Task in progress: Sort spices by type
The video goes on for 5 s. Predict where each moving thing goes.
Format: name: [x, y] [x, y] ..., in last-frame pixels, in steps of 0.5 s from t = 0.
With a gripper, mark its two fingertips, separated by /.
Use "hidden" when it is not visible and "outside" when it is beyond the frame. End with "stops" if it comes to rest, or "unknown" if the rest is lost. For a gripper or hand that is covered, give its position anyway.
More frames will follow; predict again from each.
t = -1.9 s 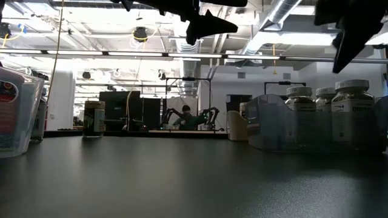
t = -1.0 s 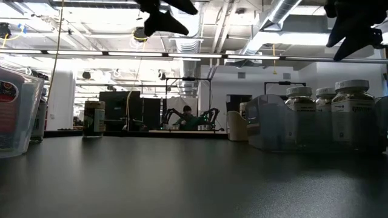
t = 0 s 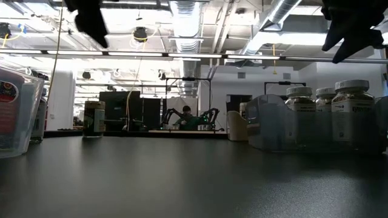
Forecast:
robot's left gripper: [109, 45]/[108, 34] [75, 58]/[80, 52] [87, 64]/[97, 60] [97, 65]/[108, 61] [99, 66]/[115, 60] [106, 66]/[120, 59] [112, 64]/[108, 56] [109, 61]/[93, 52] [73, 66]/[41, 54] [49, 86]/[8, 77] [54, 98]/[5, 92]

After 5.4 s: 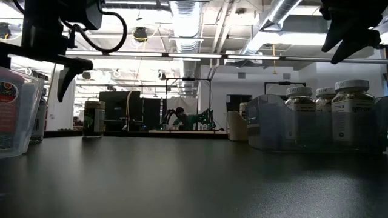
black sesame jar with white lid: [36, 116] [36, 116] [36, 116] [52, 111] [78, 104] [104, 97] [123, 104] [142, 111] [162, 117] [167, 132] [169, 133]
robot's left gripper: [55, 99]/[7, 93] [52, 110]/[3, 106] [45, 113]/[11, 112] [51, 109]/[29, 109] [88, 94]/[88, 93] [100, 99]/[116, 96] [129, 111]/[146, 110] [131, 114]/[151, 114] [153, 114]/[172, 110] [152, 113]/[172, 109] [149, 110]/[167, 107]
robot's right gripper: [322, 51]/[332, 64] [322, 51]/[333, 64] [321, 51]/[333, 65] [321, 51]/[333, 65] [321, 51]/[333, 65] [318, 57]/[328, 67] [316, 59]/[323, 67] [317, 59]/[322, 66] [318, 60]/[321, 66] stops

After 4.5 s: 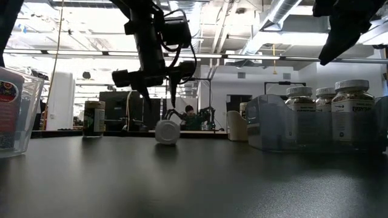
black sesame jar with white lid: [167, 132] [169, 133] [171, 133] [172, 133] [172, 133] [172, 133] [172, 133] [172, 133] [172, 133] [172, 129] [172, 119]
robot's left gripper: [152, 113]/[172, 109] [149, 110]/[167, 107] [141, 78]/[157, 77] [115, 50]/[128, 52] [92, 41]/[93, 29] [87, 35]/[83, 22] [85, 38]/[81, 27] [84, 41]/[80, 29] [83, 42]/[78, 32] stops
robot's right gripper: [319, 60]/[321, 66] [321, 61]/[319, 65] [288, 39]/[285, 46] [228, 42]/[237, 53] [176, 49]/[199, 64] [147, 95]/[176, 106] [153, 108]/[182, 118] [156, 124]/[185, 132] [156, 126]/[185, 134] [156, 139]/[184, 145] [158, 139]/[182, 144]

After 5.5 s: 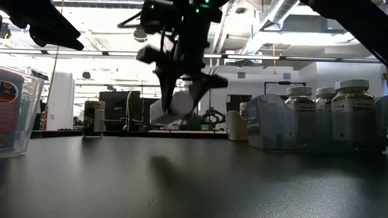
black sesame jar with white lid: [171, 109] [189, 79] [194, 80] [202, 57] [199, 46] [201, 47] [202, 46] [203, 45] [200, 41] [198, 38] [198, 39]
robot's left gripper: [82, 43]/[78, 32] [82, 43]/[78, 32] [85, 41]/[80, 30] [116, 49]/[108, 51] [169, 35]/[167, 42] [188, 42]/[188, 52] [187, 39]/[188, 48] [187, 39]/[189, 48] [187, 38]/[190, 48] [191, 43]/[192, 53] [191, 44]/[191, 52]
robot's right gripper: [164, 111]/[186, 117] [179, 68]/[201, 79] [191, 70]/[212, 81] [202, 49]/[221, 62] [200, 34]/[217, 50] [201, 34]/[218, 50] [202, 34]/[218, 51] [205, 35]/[221, 52] [205, 31]/[220, 48] [200, 22]/[216, 43] [200, 22]/[215, 42]

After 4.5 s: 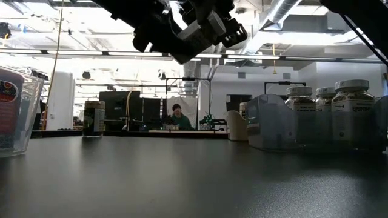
black sesame jar with white lid: [198, 38] [198, 39] [197, 39] [197, 39] [198, 38] [202, 28] [198, 7] [200, 22] stops
robot's left gripper: [191, 43]/[192, 53] [191, 44]/[191, 52] [191, 44]/[191, 52] [192, 44]/[192, 52] [190, 48]/[191, 54] [200, 46]/[203, 39] [200, 19]/[202, 3] [200, 29]/[202, 14] [199, 38]/[200, 23] stops
robot's right gripper: [200, 22]/[216, 43] [200, 22]/[215, 42] [198, 22]/[214, 43] [197, 20]/[214, 44] [200, 15]/[219, 41] outside/[249, 10] [287, 11]/[294, 21] [277, 4]/[279, 23] outside/[233, 7] outside/[203, 12] [207, 8]/[201, 26]

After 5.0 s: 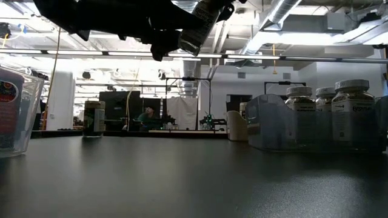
black sesame jar with white lid: [202, 23] [201, 27] [205, 20] [206, 25] [206, 25] [206, 26] [218, 33] [266, 44] [308, 56] [312, 74] [316, 93]
robot's left gripper: [199, 38]/[200, 24] [199, 42]/[200, 28] [203, 42]/[205, 29] [204, 40]/[206, 27] [203, 41]/[206, 27] [203, 43]/[205, 30] [201, 47]/[206, 31] [199, 52]/[204, 36] [195, 64]/[199, 49] stops
robot's right gripper: [207, 8]/[201, 26] [207, 8]/[201, 25] [207, 9]/[201, 26] [211, 12]/[204, 28] [210, 13]/[204, 28] [211, 15]/[205, 28] [213, 18]/[208, 30] [263, 36]/[258, 49] [307, 47]/[296, 57] [323, 71]/[308, 78] [324, 85]/[309, 91]

